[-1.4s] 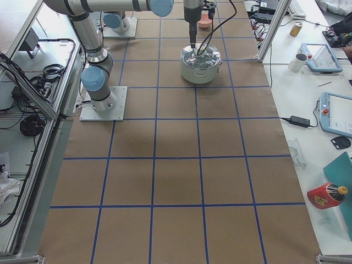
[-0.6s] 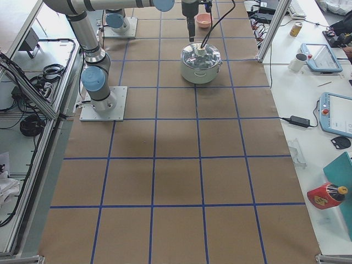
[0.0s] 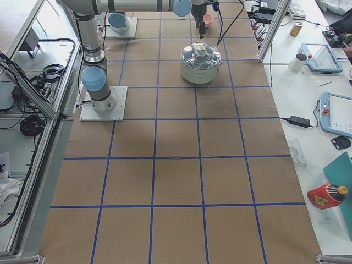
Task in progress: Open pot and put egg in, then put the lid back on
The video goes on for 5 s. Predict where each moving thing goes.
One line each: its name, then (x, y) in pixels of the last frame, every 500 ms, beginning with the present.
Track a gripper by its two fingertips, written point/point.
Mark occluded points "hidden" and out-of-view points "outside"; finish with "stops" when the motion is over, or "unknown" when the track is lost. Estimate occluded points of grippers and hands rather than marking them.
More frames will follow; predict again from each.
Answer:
glass pot lid: (201, 56) (201, 56) (201, 56) (201, 56) (201, 56) (201, 56) (201, 56) (199, 50) (200, 50) (202, 59) (205, 76)
robot's left gripper: outside/(203, 2) (206, 6)/(206, 12) (203, 13)/(203, 20) (203, 16)/(202, 22) (202, 18)/(202, 24) (203, 19)/(203, 25) (203, 21)/(203, 25) (203, 21)/(203, 24) (204, 9)/(205, 13) (207, 8)/(208, 12) (207, 24)/(208, 27)
robot's right gripper: (198, 28)/(201, 38) (203, 33)/(207, 43) (203, 40)/(207, 49) (204, 43)/(207, 53) (203, 45)/(206, 55) (201, 47)/(203, 56) (200, 48)/(202, 54) (198, 44)/(200, 49) (198, 36)/(199, 42) (203, 51)/(206, 57) (204, 66)/(207, 73)

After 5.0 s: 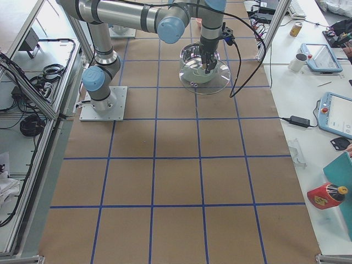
glass pot lid: (205, 76) (205, 78) (205, 80) (205, 82) (205, 83) (206, 75) (206, 67) (205, 59) (203, 51) (201, 45) (201, 49)
robot's left gripper: (207, 24)/(208, 27) (204, 42)/(206, 45) (202, 50)/(203, 53) (200, 55)/(201, 59) (199, 57)/(200, 61) (200, 50)/(202, 54) (204, 15)/(207, 21) outside outside outside outside
robot's right gripper: (204, 66)/(207, 73) (204, 69)/(208, 75) (204, 72)/(208, 79) (204, 73)/(208, 80) (204, 73)/(208, 81) (204, 73)/(208, 80) (205, 65)/(208, 72) (205, 42)/(207, 48) (200, 33)/(202, 39) (200, 38)/(202, 43) (201, 40)/(203, 45)

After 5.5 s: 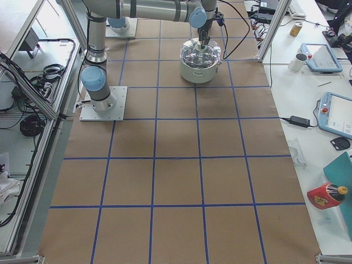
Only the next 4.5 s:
robot's right gripper: (200, 43)/(203, 48) (200, 45)/(202, 50) (200, 46)/(202, 51) (199, 47)/(202, 52) (199, 48)/(202, 53) (200, 48)/(202, 53) (200, 48)/(202, 53) (198, 41)/(202, 51) (195, 34)/(199, 44) (193, 33)/(195, 44)

